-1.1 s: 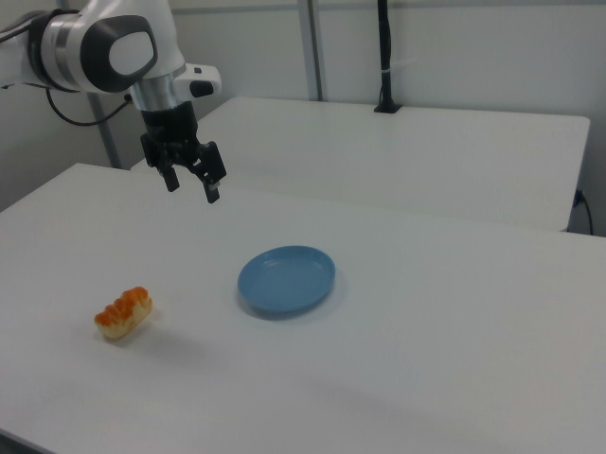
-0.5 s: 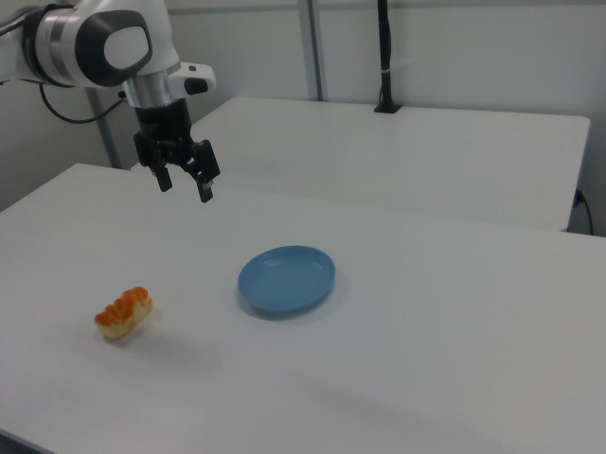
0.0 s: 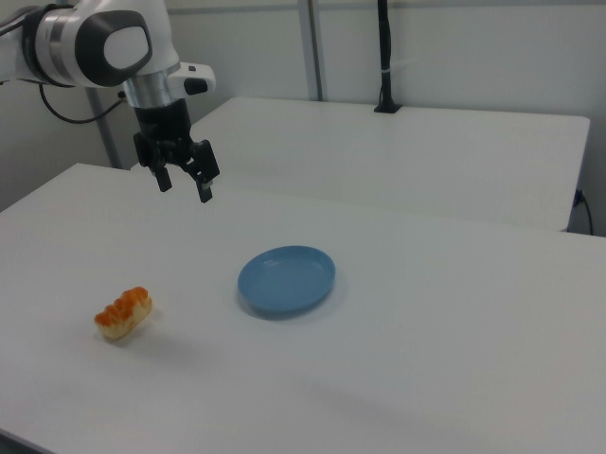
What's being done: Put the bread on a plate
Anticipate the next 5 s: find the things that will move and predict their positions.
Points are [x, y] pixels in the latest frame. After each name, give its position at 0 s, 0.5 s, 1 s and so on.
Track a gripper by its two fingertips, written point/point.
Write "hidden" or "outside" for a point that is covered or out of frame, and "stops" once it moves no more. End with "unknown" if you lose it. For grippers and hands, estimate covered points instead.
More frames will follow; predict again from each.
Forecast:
bread roll: [123, 313] [123, 313] [123, 313] [122, 314] [120, 315] [143, 306] [206, 280] [261, 260] [281, 268] [286, 270] [286, 270]
gripper: [211, 200]/[175, 191] [182, 223]/[146, 215] [148, 248]/[118, 240] [152, 277]/[125, 269] [146, 311]/[119, 303] [142, 312]/[133, 310] [209, 256]/[198, 254] [283, 266]/[267, 263] [310, 273]/[286, 268] [296, 246]/[266, 239] [239, 200]/[207, 191]

